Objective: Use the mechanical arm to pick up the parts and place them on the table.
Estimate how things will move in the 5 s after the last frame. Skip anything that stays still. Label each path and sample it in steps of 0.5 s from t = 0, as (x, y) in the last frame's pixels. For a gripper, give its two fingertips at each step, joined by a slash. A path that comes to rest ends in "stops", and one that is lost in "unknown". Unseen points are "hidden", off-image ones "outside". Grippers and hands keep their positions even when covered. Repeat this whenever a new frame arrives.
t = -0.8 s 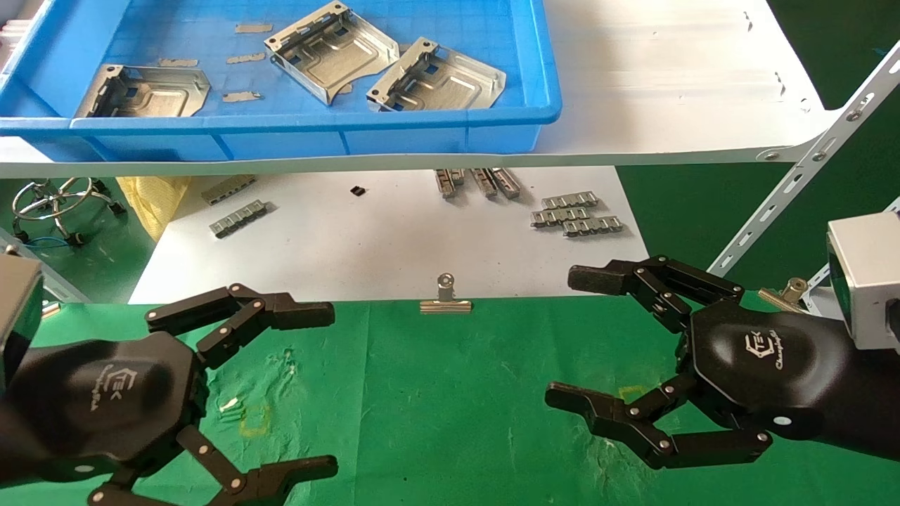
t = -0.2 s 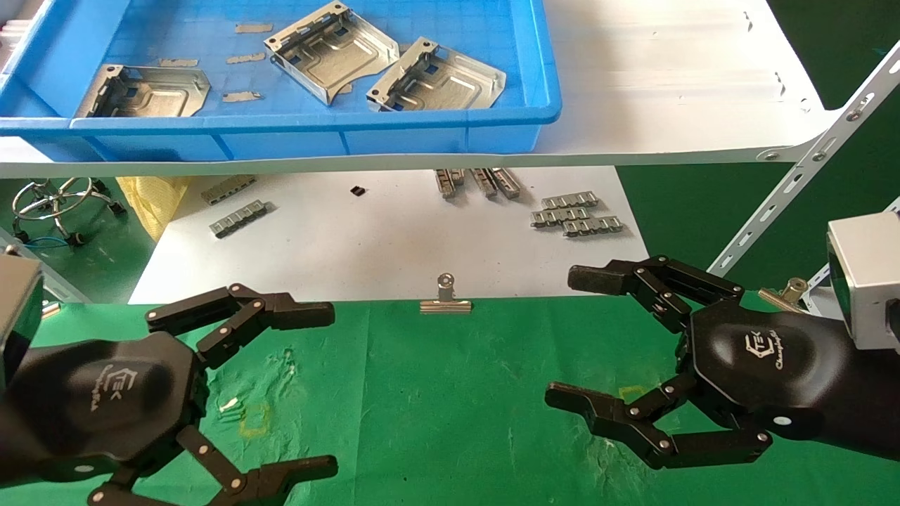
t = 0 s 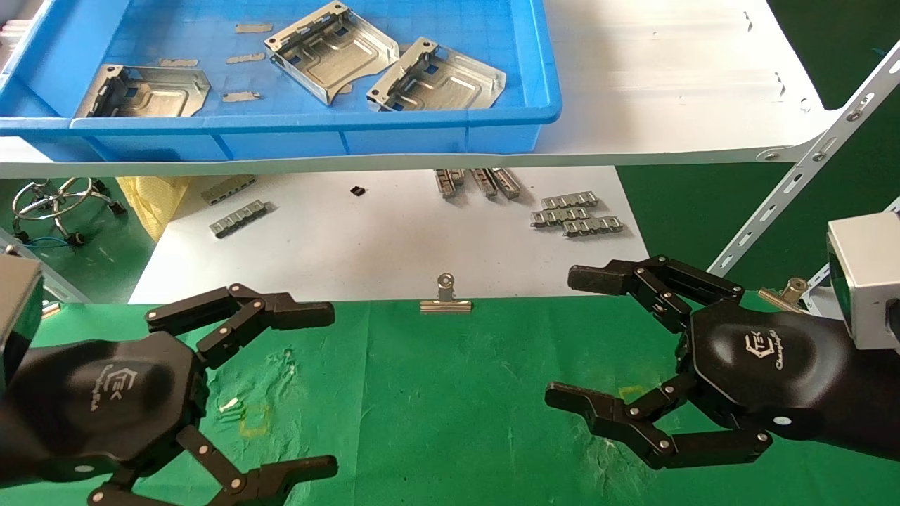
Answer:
silver stamped metal bracket: (332, 52) (332, 52) (332, 52) (332, 52) (332, 52) (332, 52) (332, 52) (332, 52) (332, 40) (359, 56) (295, 236)
robot's left gripper: (338, 438)/(333, 316) (338, 438)/(333, 316) (338, 438)/(333, 316) (341, 433)/(335, 309) (382, 162)/(350, 83) (368, 14)/outside (342, 38)/(295, 2) (331, 38)/(298, 11) (322, 9)/outside outside (283, 173)/(281, 161)
robot's right gripper: (601, 379)/(609, 288) (600, 378)/(608, 288) (592, 367)/(600, 294) (583, 345)/(588, 309) (582, 330)/(583, 321) (582, 328)/(583, 323) (582, 328)/(583, 323) (582, 328)/(583, 323) (582, 334)/(584, 317) (586, 354)/(592, 302) (596, 373)/(604, 291)

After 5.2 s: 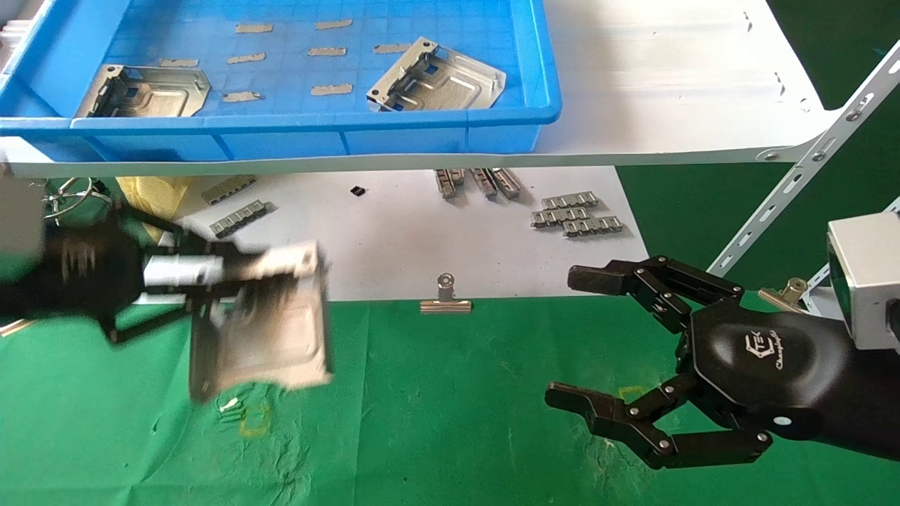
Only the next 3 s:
silver stamped metal bracket: (260, 323) (245, 389) (255, 403) stops
robot's left gripper: (267, 260)/(265, 249) (254, 345)/(254, 336) (261, 361)/(261, 349) (281, 337)/(275, 312) (285, 341)/(269, 296) (298, 334)/(278, 277) (312, 327)/(292, 263)

